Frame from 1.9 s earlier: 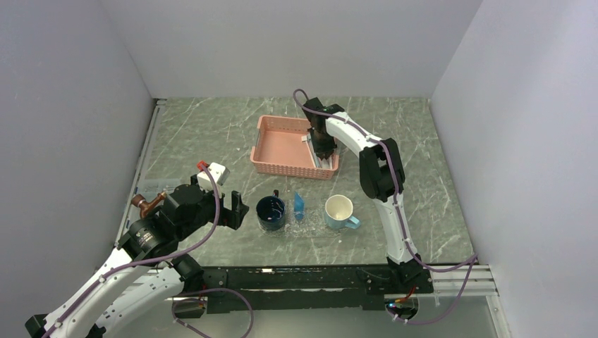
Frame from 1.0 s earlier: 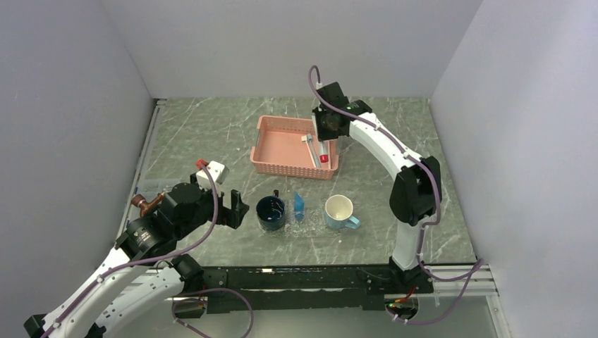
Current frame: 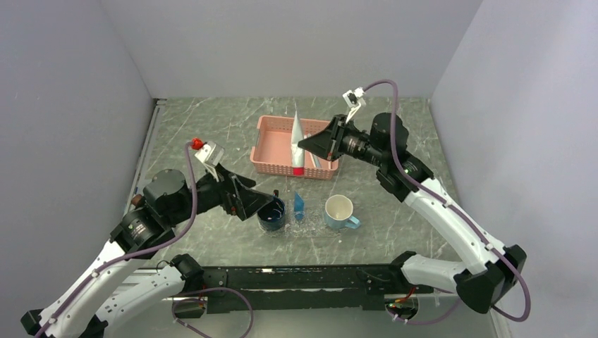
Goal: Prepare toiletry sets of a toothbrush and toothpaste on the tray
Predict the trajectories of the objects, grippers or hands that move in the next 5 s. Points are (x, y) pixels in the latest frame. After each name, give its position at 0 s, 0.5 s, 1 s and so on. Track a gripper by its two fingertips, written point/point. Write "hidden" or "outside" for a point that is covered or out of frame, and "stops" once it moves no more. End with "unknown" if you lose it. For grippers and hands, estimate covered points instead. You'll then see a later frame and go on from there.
white toothpaste tube with red cap: (297, 145) (283, 151) (272, 157) (268, 163) (267, 173) (268, 191) (264, 199) stops
robot's left gripper: (255, 182)/(272, 196) (276, 181)/(285, 192) (280, 184)/(281, 193) (279, 191)/(279, 195) (272, 202)/(274, 206) (258, 218)/(262, 224) (250, 222)/(253, 229) stops
robot's right gripper: (299, 143)/(300, 142) (285, 153)/(286, 153) (274, 162)/(275, 161) (271, 163)/(272, 162) (283, 172)/(293, 163) (281, 169)/(296, 158) (278, 180)/(291, 175) (264, 194)/(270, 193) (267, 197)/(269, 197) (271, 196)/(275, 195) (272, 194)/(276, 194)

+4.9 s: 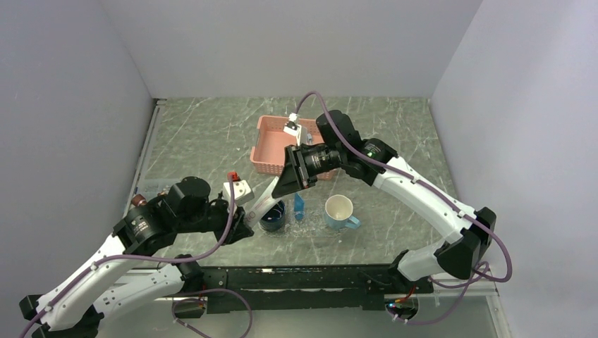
white toothpaste tube with red cap: (264, 203) (264, 203) (282, 195) (304, 185) (324, 184) (321, 191) (315, 192) (313, 195) (311, 198) (312, 203) (312, 206)
robot's left gripper: (250, 225)/(253, 232) (249, 226)/(253, 233) (246, 211)/(259, 236) (229, 195)/(251, 215) (219, 197)/(244, 212) (219, 204)/(243, 218) stops
robot's right gripper: (272, 194)/(276, 194) (272, 194)/(272, 194) (282, 193)/(282, 193) (313, 176)/(314, 176) (332, 177)/(333, 177) (325, 182)/(326, 182) (319, 185)/(319, 184) (317, 187)/(317, 187) (314, 189)/(314, 189) (312, 195)/(312, 195) (311, 197)/(312, 197)

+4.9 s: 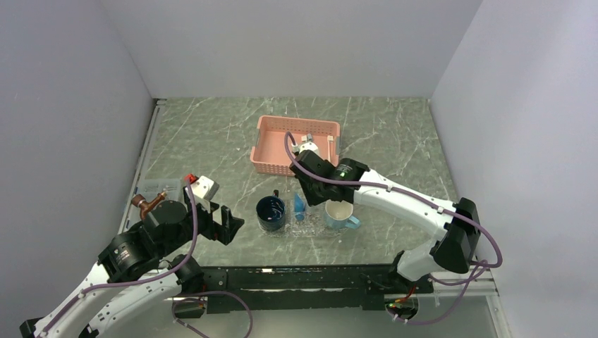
robot's right gripper: (311, 197)/(312, 197) (314, 197)/(314, 197) (315, 201)/(315, 201) (311, 201)/(317, 199) (306, 191)/(317, 187) (306, 163)/(318, 159) (308, 156)/(318, 154) (304, 151)/(313, 149) (304, 156)/(311, 154) (307, 157)/(309, 157) (308, 153)/(309, 153)

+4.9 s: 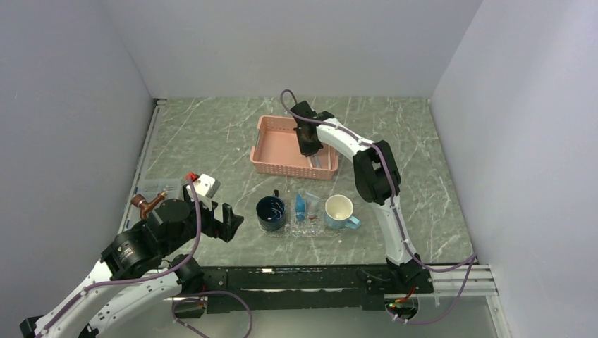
white toothbrush: (308, 152) (311, 145) (311, 140) (310, 142) (303, 148) (291, 160) (281, 168) (277, 171) (265, 176) (259, 183) (255, 192)
robot's left gripper: (218, 204)/(243, 217) (217, 204)/(242, 217) (218, 203)/(243, 216) (237, 189)/(259, 205) (266, 183)/(280, 202) (283, 180)/(290, 200) (286, 186)/(287, 196) (283, 192)/(283, 192) (267, 194)/(267, 195) (254, 204)/(254, 204) (251, 210)/(251, 210)
robot's right gripper: (308, 155)/(309, 155) (309, 137)/(310, 137) (314, 130)/(314, 130) (310, 136)/(310, 136) (301, 150)/(301, 150) (286, 167)/(286, 167) (278, 167)/(278, 167) (274, 173)/(274, 167) (283, 173)/(290, 163) (278, 156)/(292, 147) (267, 168)/(280, 161)

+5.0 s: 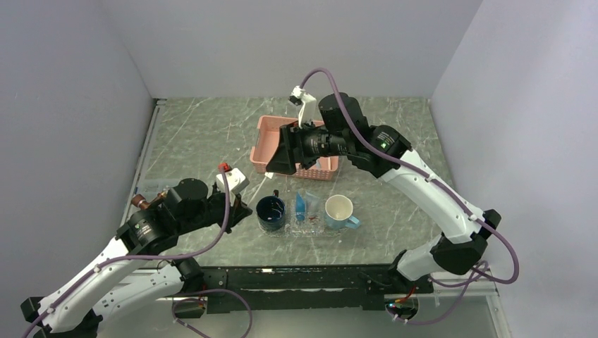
white toothbrush: (255, 192) (253, 194) (252, 194) (252, 195) (258, 197) (281, 203) (309, 205) (317, 206) stops
robot's left gripper: (251, 210)/(251, 210) (249, 211)/(249, 211) (248, 210)/(248, 210) (247, 209)/(248, 211) (239, 201)/(255, 219) (249, 205)/(265, 227) (245, 206)/(263, 226) (235, 207)/(256, 224) stops
robot's right gripper: (267, 168)/(280, 161) (262, 175)/(271, 171) (262, 175)/(267, 173) (263, 175)/(266, 174) (265, 177)/(268, 176) (295, 184)/(297, 183) (321, 189)/(324, 187) (332, 194)/(335, 192) (326, 196)/(329, 194) (322, 197)/(325, 195) (318, 202)/(322, 199)

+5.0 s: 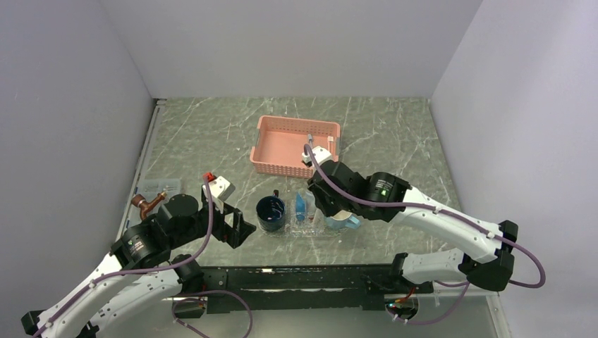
white toothbrush: (316, 208) (314, 210) (314, 213) (314, 216) (314, 219) (314, 221) (314, 223) stops
robot's right gripper: (318, 203)/(321, 201) (316, 207)/(319, 205) (317, 208)/(320, 206) (317, 209)/(320, 207) (318, 211)/(321, 209) (317, 215)/(320, 213) (319, 219)/(323, 216) (317, 223)/(324, 219) (313, 207)/(324, 202) (315, 169)/(326, 166) (309, 160)/(319, 157)

